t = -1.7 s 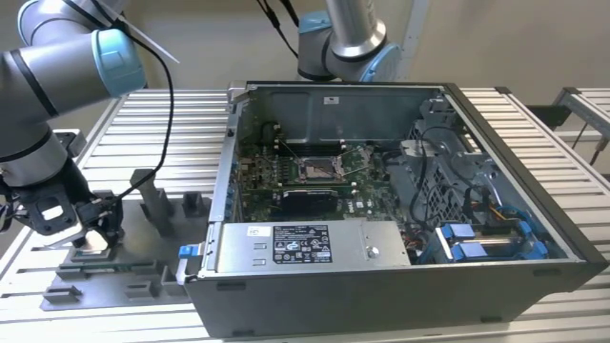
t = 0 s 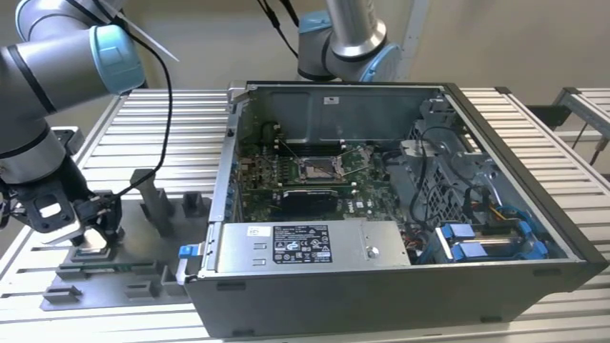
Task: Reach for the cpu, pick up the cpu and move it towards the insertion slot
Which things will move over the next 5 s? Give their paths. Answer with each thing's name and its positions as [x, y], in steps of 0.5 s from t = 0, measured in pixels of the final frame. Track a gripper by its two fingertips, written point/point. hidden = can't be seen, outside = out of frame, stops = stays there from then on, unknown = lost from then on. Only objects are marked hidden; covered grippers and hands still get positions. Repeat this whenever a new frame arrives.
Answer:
square silver CPU: [91, 240] [89, 238] [88, 236] [86, 235] [86, 234] [85, 233] [84, 232] [82, 229] [80, 227] [79, 225] [77, 222]
gripper: [103, 239]/[103, 239] [102, 238]/[102, 238] [101, 236]/[101, 236] [100, 234]/[100, 234] [99, 234]/[99, 234] [98, 233]/[98, 233] [97, 231]/[97, 231] [96, 230]/[96, 230] [94, 228]/[94, 228] [93, 225]/[93, 225] [91, 223]/[91, 223]

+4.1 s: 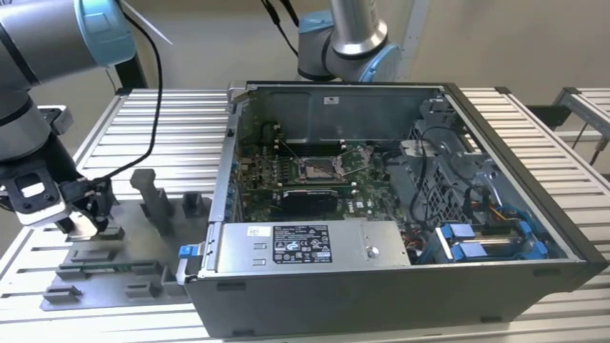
square silver CPU: [80, 227] [78, 224] [77, 222] [75, 220] [73, 218] [71, 215] [70, 213] [68, 212] [67, 210] stops
gripper: [94, 227]/[94, 227] [92, 225]/[92, 225] [91, 223]/[91, 223] [89, 220]/[89, 220] [88, 218]/[88, 218] [86, 216]/[86, 216] [84, 214]/[84, 214] [83, 212]/[83, 212] [82, 210]/[82, 210] stops

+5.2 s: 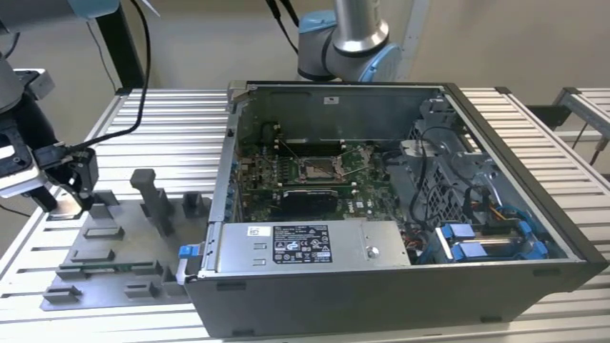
square silver CPU: [64, 207] [62, 204] [61, 202] [59, 200] [58, 199] [56, 197] [54, 195] [51, 191] [49, 188] [46, 185] [44, 181]
gripper: [78, 205]/[78, 205] [77, 203]/[77, 203] [76, 202]/[76, 202] [74, 200]/[74, 200] [72, 197]/[72, 197] [70, 194]/[70, 194] [68, 191]/[68, 191] [66, 188]/[66, 188] [64, 185]/[64, 185] [61, 182]/[61, 182] [59, 179]/[59, 179]

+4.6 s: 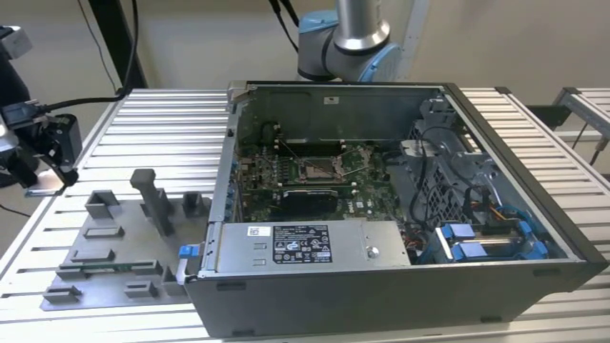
square silver CPU: [46, 184] [43, 181] [41, 177] [38, 174] [35, 171] [33, 168] [30, 166] [28, 163] stops
gripper: [61, 182]/[61, 182] [59, 179]/[59, 179] [56, 176]/[56, 176] [54, 172]/[54, 172] [52, 169]/[52, 169] [50, 166]/[50, 166] [47, 163]/[47, 163] [45, 160]/[45, 160] stops

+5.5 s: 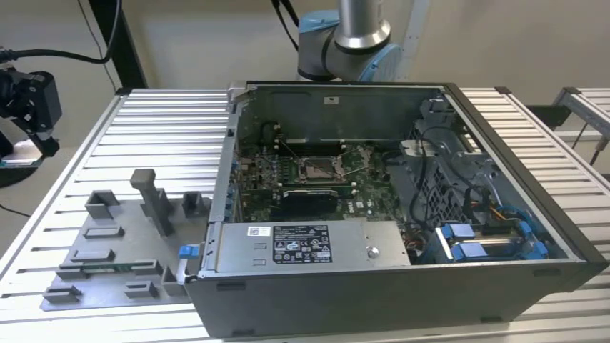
square silver CPU: [22, 155] [21, 154] [23, 153] [27, 153] [36, 153] [44, 152] [53, 152] [62, 151] [71, 151] [80, 151] [88, 150]
gripper: [39, 152]/[39, 152] [39, 151]/[39, 151] [38, 151]/[38, 151] [45, 151]/[45, 151] [54, 151]/[54, 151] [62, 150]/[62, 150] [71, 150]/[71, 150] [80, 150]/[80, 150] [88, 150]/[88, 150] [96, 149]/[96, 149] [103, 149]/[103, 149]

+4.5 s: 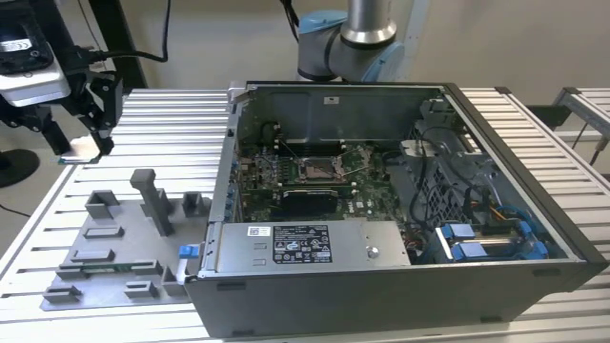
square silver CPU: [80, 151] [88, 150] [97, 150] [104, 149] [112, 149] [120, 149] [127, 149] [133, 148] [139, 148] [142, 148] [146, 148]
gripper: [96, 149]/[96, 149] [103, 149]/[103, 149] [110, 149]/[110, 149] [118, 149]/[118, 149] [125, 149]/[125, 149] [133, 148]/[133, 148] [140, 148]/[140, 148] [148, 148]/[148, 148] [154, 148]/[154, 148] stops

